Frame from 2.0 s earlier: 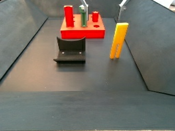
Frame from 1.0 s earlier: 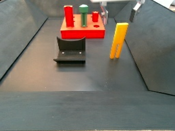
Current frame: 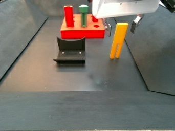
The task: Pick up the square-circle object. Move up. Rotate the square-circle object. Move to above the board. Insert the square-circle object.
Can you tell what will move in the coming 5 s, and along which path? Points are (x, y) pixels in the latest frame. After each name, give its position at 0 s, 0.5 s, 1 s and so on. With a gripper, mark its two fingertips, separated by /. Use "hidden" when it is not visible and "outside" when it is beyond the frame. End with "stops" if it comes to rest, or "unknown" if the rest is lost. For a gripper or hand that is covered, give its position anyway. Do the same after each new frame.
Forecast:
yellow two-pronged square-circle peg: (119, 40) (118, 39) (118, 38) (118, 37) (119, 22) (114, 8) stops
gripper: (110, 35)/(131, 33) (115, 35)/(125, 34) (116, 34)/(125, 33) (114, 31)/(124, 30) (115, 16)/(126, 15) outside outside outside outside outside outside

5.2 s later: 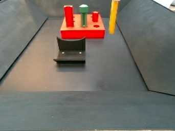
yellow two-pronged square-circle peg: (114, 9) (114, 9) (114, 9) (114, 9) (114, 8) (113, 18) (111, 28) (109, 35) (109, 37) stops
gripper: outside outside outside outside outside (120, 4)/(109, 5) (117, 22)/(107, 22) (114, 32)/(105, 32) (114, 32)/(105, 32) (120, 30)/(99, 30) (124, 15)/(101, 15)

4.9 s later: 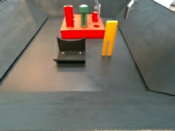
gripper: (123, 19)/(100, 19) (124, 12)/(102, 14) (122, 11)/(104, 15) (119, 10)/(108, 17) (115, 10)/(112, 17) (111, 9)/(117, 18) (107, 10)/(121, 17) (104, 10)/(124, 17) (102, 11)/(126, 16) (102, 13)/(126, 14) (102, 19)/(125, 19)

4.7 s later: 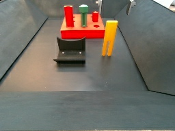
yellow two-pronged square-circle peg: (110, 37) (110, 37) (110, 37) (115, 25) (120, 12) (126, 2) (123, 0) hidden hidden hidden hidden
gripper: (102, 13)/(126, 14) (101, 24)/(123, 24) (106, 33)/(115, 33) (110, 21)/(121, 21) (117, 2)/(128, 3) outside outside outside outside outside outside

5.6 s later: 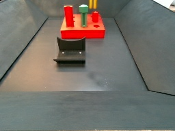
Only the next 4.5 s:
yellow two-pronged square-circle peg: (94, 0) (94, 0) (97, 0) (96, 0) (95, 1) (95, 1) (95, 1) (95, 3) (95, 6) (95, 8)
gripper: outside outside outside outside outside outside outside outside (93, 4)/(99, 4) (91, 7)/(97, 7)

